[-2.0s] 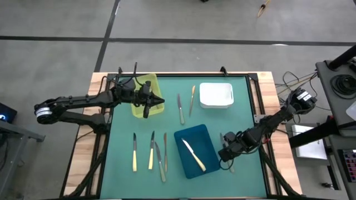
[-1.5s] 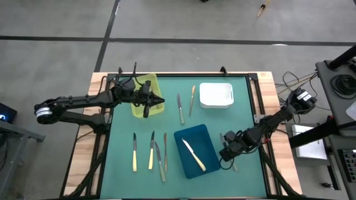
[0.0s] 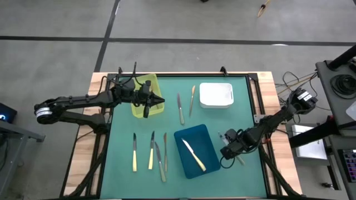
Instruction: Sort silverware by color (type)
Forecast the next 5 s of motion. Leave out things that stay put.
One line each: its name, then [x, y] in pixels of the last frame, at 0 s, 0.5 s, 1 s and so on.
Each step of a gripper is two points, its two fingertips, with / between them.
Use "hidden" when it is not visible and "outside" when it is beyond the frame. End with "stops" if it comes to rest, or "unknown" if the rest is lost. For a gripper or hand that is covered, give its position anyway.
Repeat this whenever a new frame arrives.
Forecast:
robot's right gripper: [231, 148]/[231, 148] [232, 142]/[233, 142] [232, 142]/[232, 141] [235, 149]/[237, 144] [236, 149]/[238, 145] [235, 148]/[236, 147] [235, 141]/[235, 141] [239, 148]/[239, 148] [235, 147]/[242, 145] [233, 145]/[242, 144] [232, 149]/[236, 142]

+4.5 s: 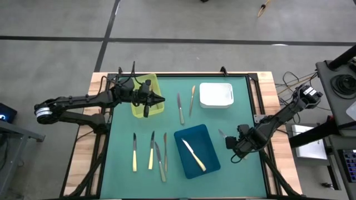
robot's right gripper: [233, 145]/[242, 144] [232, 149]/[236, 142] [234, 147]/[236, 144] [233, 146]/[233, 145] [232, 142]/[232, 142] [238, 146]/[238, 145] [231, 142]/[235, 139] [230, 142]/[233, 138] [231, 142]/[232, 140] [228, 140]/[228, 140] [227, 135]/[227, 135]

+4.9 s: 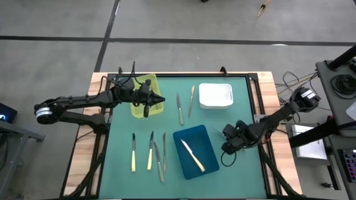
knife with pale green handle: [229, 141] [229, 136] [226, 137] [224, 138] [221, 137] [221, 137] [221, 137] [221, 137] [221, 137] [222, 131] [218, 118]
robot's right gripper: [227, 137]/[227, 137] [226, 132]/[226, 132] [224, 130]/[224, 130] [224, 135]/[225, 134] [223, 137]/[226, 133] [222, 137]/[228, 134] [221, 139]/[229, 136] [220, 140]/[226, 137] [223, 140]/[223, 139] [223, 135]/[224, 135] [215, 121]/[216, 120]

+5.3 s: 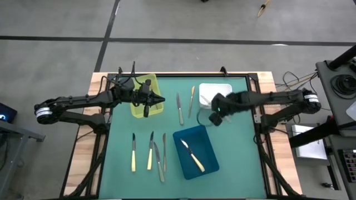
knife with pale green handle: [215, 108] [215, 97] [215, 92] [216, 93] [217, 95] stops
robot's left gripper: [165, 100]/[165, 100] [165, 100]/[165, 100] [165, 100]/[165, 100] [165, 101]/[165, 101] [165, 101]/[165, 101] [165, 101]/[165, 101] [165, 101]/[165, 101] [165, 101]/[165, 101] [165, 102]/[165, 102] [166, 114]/[166, 114] [164, 128]/[164, 128]
robot's right gripper: [217, 110]/[218, 110] [215, 96]/[215, 96] [218, 92]/[218, 91] [219, 95]/[219, 94] [219, 96]/[220, 93] [216, 92]/[217, 89] [216, 92]/[218, 89] [221, 95]/[222, 94] [209, 88]/[209, 88] [206, 93]/[207, 92] [206, 95]/[206, 94]

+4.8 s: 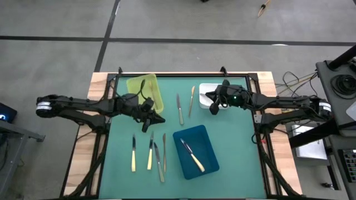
robot's left gripper: [165, 122]/[165, 122] [161, 133]/[161, 133] [163, 126]/[163, 126] [154, 104]/[154, 104] stops
robot's right gripper: [205, 94]/[205, 94] [206, 96]/[206, 96] [222, 94]/[222, 94] [220, 97]/[222, 94] [221, 99]/[223, 95] [219, 100]/[221, 96] stops

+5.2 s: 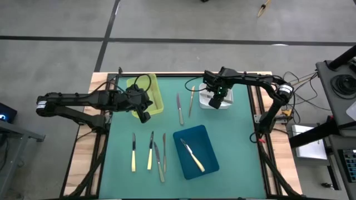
robot's left gripper: [152, 103]/[152, 103] [152, 103]/[152, 103] [152, 103]/[152, 103] [152, 104]/[152, 104] [149, 116]/[149, 116] [146, 133]/[146, 133] [141, 149]/[141, 149] [133, 153]/[133, 153] [137, 154]/[137, 154] [133, 152]/[134, 152] [131, 151]/[136, 153]
robot's right gripper: [218, 99]/[219, 98] [219, 98]/[219, 98] [217, 97]/[217, 96] [214, 93]/[215, 93] [206, 87]/[207, 87] [203, 83]/[204, 82] stops

